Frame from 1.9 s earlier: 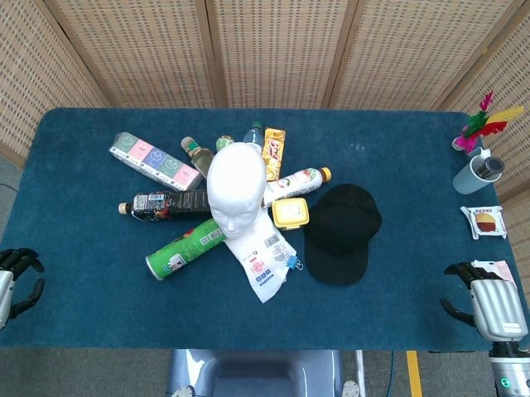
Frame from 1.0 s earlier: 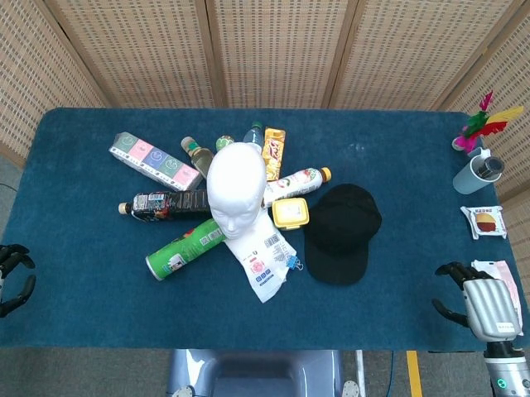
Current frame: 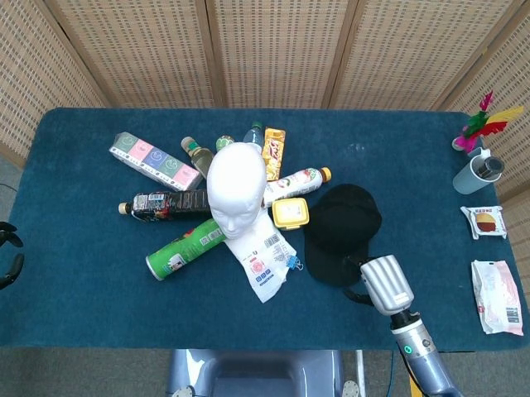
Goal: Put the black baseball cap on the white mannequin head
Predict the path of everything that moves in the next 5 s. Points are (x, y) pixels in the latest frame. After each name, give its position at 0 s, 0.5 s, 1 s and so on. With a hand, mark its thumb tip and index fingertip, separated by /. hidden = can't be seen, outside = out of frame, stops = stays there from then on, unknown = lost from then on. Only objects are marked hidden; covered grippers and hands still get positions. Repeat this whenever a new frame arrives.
black baseball cap: (341, 232) (341, 232) (341, 232) (341, 232) (341, 232) (343, 228) (344, 216) (346, 200) (345, 192) (341, 190) (340, 190)
left robot hand: (21, 255)/(22, 246) (19, 258)/(19, 248) (16, 260)/(17, 250) (13, 262)/(14, 252) (12, 263)/(13, 253) (15, 262)/(15, 253) (16, 261)/(17, 252) (17, 261)/(18, 251) (13, 263)/(14, 253) stops
right robot hand: (344, 291)/(343, 263) (333, 291)/(328, 265) (327, 289)/(322, 264) (329, 285)/(323, 263) (332, 279)/(326, 260) (334, 273)/(330, 255) (342, 257)/(340, 238) (353, 232)/(354, 210) (351, 221)/(352, 202) (348, 219)/(347, 201) (348, 220)/(347, 201)

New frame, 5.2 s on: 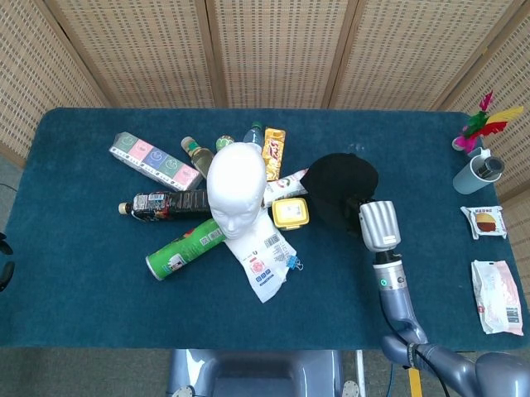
black baseball cap: (340, 190) (350, 160) (338, 141) (301, 136) (267, 143) (238, 154) (235, 168) (236, 181) (241, 185) (241, 188) (240, 191)
left robot hand: (12, 263)/(12, 254) (17, 262)/(18, 253) (23, 264)/(24, 254) (21, 266)/(22, 256) (14, 269)/(15, 259) (7, 272)/(8, 262) (10, 271)/(11, 262) (13, 273)/(14, 264) stops
right robot hand: (349, 221)/(347, 201) (363, 212)/(368, 187) (354, 201)/(359, 176) (326, 196)/(327, 172) (295, 197)/(292, 176) (264, 200)/(259, 184) (259, 212)/(254, 197) (256, 227)/(251, 213) (261, 227)/(256, 212) (261, 228)/(256, 214) (261, 230)/(252, 211)

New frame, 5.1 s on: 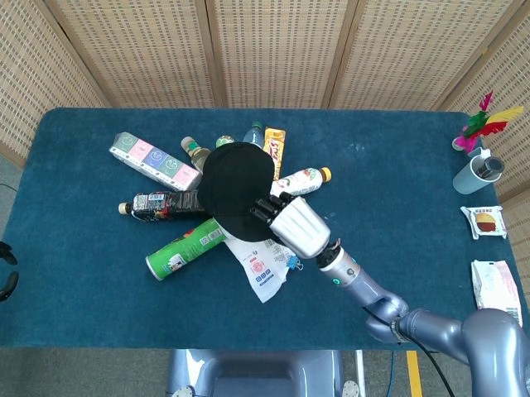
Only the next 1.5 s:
right robot hand: (262, 230)/(251, 210) (289, 229)/(270, 207) (332, 234)/(319, 217) (361, 236)/(358, 225)

